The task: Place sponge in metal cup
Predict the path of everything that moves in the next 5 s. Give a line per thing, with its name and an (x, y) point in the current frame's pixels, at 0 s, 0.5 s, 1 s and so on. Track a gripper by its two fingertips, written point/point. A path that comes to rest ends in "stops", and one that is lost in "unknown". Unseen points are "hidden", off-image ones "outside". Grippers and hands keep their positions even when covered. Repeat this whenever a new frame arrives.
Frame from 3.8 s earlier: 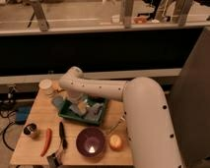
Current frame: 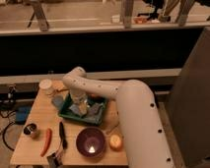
robot's right gripper: (82, 113)/(76, 105) (81, 111)/(77, 106) (82, 111)/(76, 103) (84, 111)/(74, 99) (82, 109)/(75, 101) (84, 111)/(73, 97) (84, 110)/(73, 96) (84, 112)/(73, 97) stops

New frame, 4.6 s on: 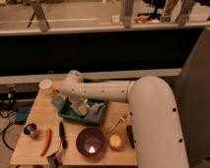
blue-grey sponge: (76, 110) (77, 110) (77, 110) (77, 110) (78, 110) (79, 110) (80, 109) (81, 109) (82, 109) (83, 108) (84, 108)
robot's right gripper: (84, 114)/(73, 99) (84, 114)/(73, 98) (85, 114)/(74, 99) (85, 114)/(74, 99) (86, 114)/(75, 99) (86, 115)/(75, 101) (84, 113)/(77, 105) (82, 110)/(80, 108) (82, 107)/(81, 106) (85, 109)/(79, 102) (87, 110)/(77, 99)

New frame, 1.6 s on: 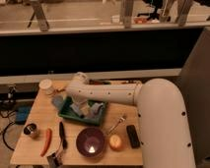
blue-grey sponge: (77, 110) (78, 110) (79, 109) (80, 109) (81, 109) (82, 109) (83, 108) (84, 108) (85, 108) (86, 107) (87, 107)
robot's right gripper: (85, 114)/(74, 99) (86, 114)/(75, 100) (86, 115)/(75, 101) (83, 113)/(77, 106) (82, 109)/(81, 108) (83, 107)/(81, 105) (85, 109)/(79, 102) (88, 110)/(78, 99) (86, 106)/(83, 102) (89, 107)/(84, 101) (94, 110)/(85, 99)

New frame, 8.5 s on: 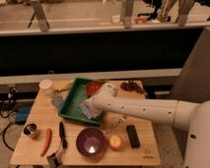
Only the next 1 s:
blue-grey sponge: (87, 111) (84, 110) (76, 106)
robot's right gripper: (94, 117)/(84, 101) (91, 114)/(83, 102) (80, 104)/(79, 103)

